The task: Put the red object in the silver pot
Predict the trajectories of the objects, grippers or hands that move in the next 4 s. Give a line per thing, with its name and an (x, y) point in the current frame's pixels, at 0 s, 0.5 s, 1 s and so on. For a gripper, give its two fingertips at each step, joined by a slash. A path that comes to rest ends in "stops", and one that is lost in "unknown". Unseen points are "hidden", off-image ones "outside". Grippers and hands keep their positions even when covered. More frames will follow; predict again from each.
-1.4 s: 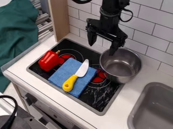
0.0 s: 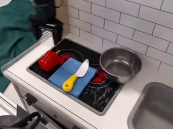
red bell pepper: (49, 61) (49, 61) (49, 61) (58, 49) (68, 37) (86, 30) (116, 47) (119, 54) (116, 61)
black robot gripper: (38, 40)/(56, 45) (38, 53)/(54, 58) (39, 61)/(55, 66) (49, 50)/(66, 55) (59, 38)/(76, 45) (77, 30)/(95, 39) (106, 48)/(123, 57) (108, 52)/(125, 63) (100, 51)/(121, 61)

